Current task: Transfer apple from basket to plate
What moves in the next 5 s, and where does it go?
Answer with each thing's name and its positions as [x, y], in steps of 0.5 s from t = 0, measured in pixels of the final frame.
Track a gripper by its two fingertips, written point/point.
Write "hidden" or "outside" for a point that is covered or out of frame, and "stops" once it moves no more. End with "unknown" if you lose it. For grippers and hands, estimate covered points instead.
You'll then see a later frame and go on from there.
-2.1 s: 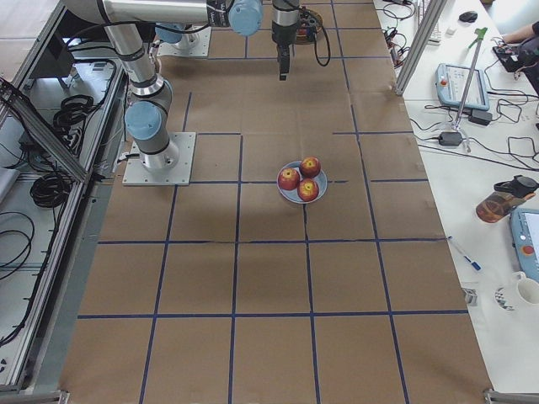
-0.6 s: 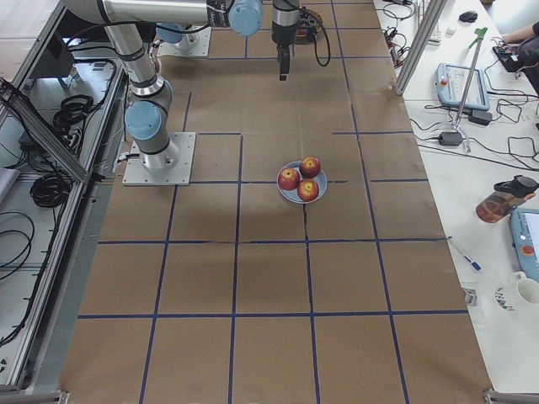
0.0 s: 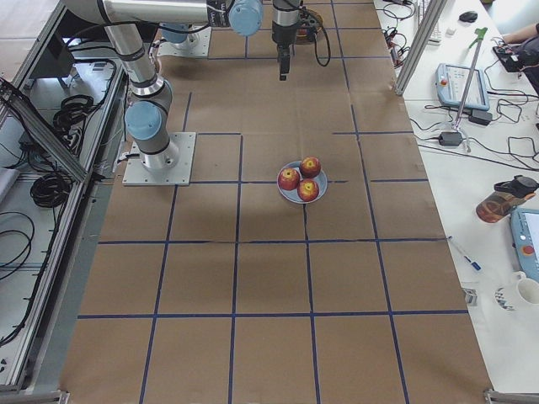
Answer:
right gripper: [292, 24]/[289, 18] [293, 26]/[289, 20] [293, 28]/[289, 21] [293, 29]/[288, 22] [292, 29]/[288, 22] [292, 31]/[287, 24] [293, 37]/[288, 30] [298, 58]/[293, 50] [303, 79]/[297, 71] [302, 84]/[296, 76] [300, 89]/[294, 80]

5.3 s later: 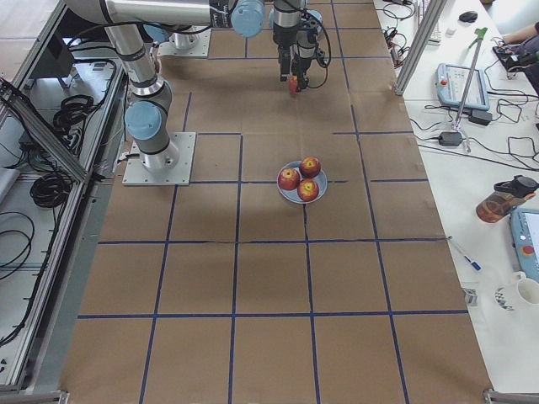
left gripper: [284, 81]/[284, 74] [287, 83]/[287, 76] [292, 85]/[292, 78] [295, 85]/[294, 78] [297, 84]/[296, 77] [299, 83]/[298, 76] [301, 82]/[301, 75] [301, 84]/[300, 76] [300, 88]/[299, 79] stops
right gripper: [299, 91]/[293, 82] [299, 92]/[293, 84] [302, 89]/[296, 80] [301, 67]/[295, 59] [300, 49]/[295, 41] outside outside outside outside outside outside

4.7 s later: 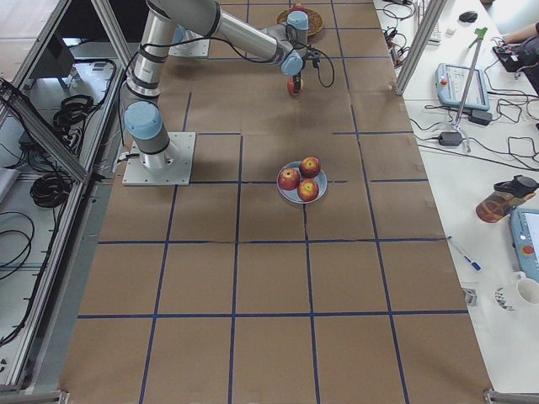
red-yellow apple: [295, 87] [299, 85] [302, 85] [300, 119] [298, 154] [299, 162] [300, 166] stops
left gripper: [297, 93]/[296, 84] [302, 90]/[300, 82] [306, 91]/[304, 82] [306, 125]/[299, 117] [306, 160]/[295, 151] [307, 168]/[295, 160] [309, 172]/[297, 163] [310, 175]/[299, 167] [314, 175]/[301, 163] [304, 147]/[297, 136] [288, 108]/[289, 100]

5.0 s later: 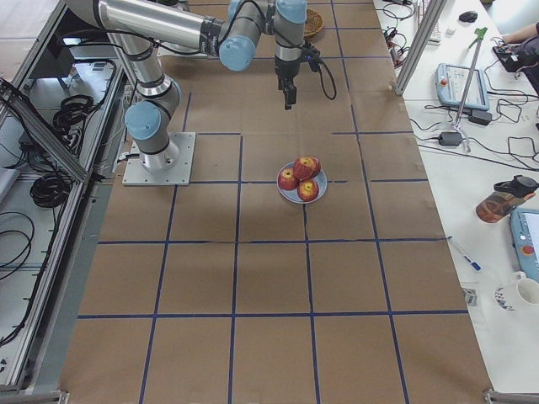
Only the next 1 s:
left gripper: [288, 109]/[290, 101] [271, 82]/[271, 75] [272, 76]/[272, 70]

